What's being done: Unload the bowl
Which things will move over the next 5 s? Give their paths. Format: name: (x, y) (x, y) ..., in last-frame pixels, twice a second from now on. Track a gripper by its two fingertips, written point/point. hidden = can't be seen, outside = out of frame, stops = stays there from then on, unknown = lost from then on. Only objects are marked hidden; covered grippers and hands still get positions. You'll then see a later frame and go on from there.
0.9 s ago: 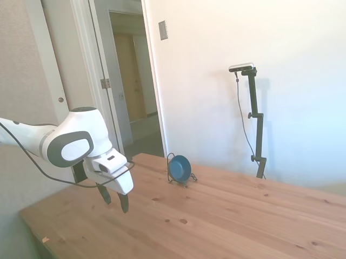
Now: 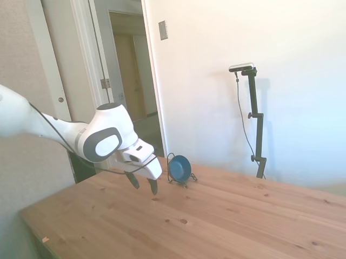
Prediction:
blue bowl: (180, 168) (180, 168) (180, 168) (180, 168) (180, 168) (180, 168) (180, 168) (180, 168) (181, 167) (176, 164) (160, 169)
gripper: (156, 192)/(139, 186) (181, 175)/(164, 172) (181, 167)/(165, 165) (181, 168)/(164, 166) (180, 169)/(163, 168) (178, 168)/(161, 168) (176, 168)/(161, 167) (173, 167)/(165, 167) (168, 167)/(167, 167) (166, 162)/(166, 162) (147, 167)/(147, 167)

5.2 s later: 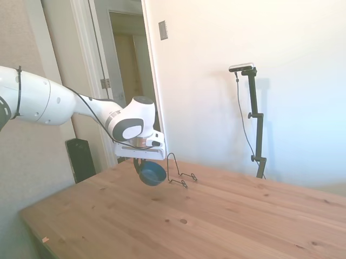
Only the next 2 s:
blue bowl: (152, 173) (149, 188) (148, 202) (153, 210) (155, 211)
gripper: (139, 172)/(139, 172) (138, 185)/(138, 185) (134, 204)/(134, 204) (140, 210)/(140, 210) (144, 210)/(139, 210)

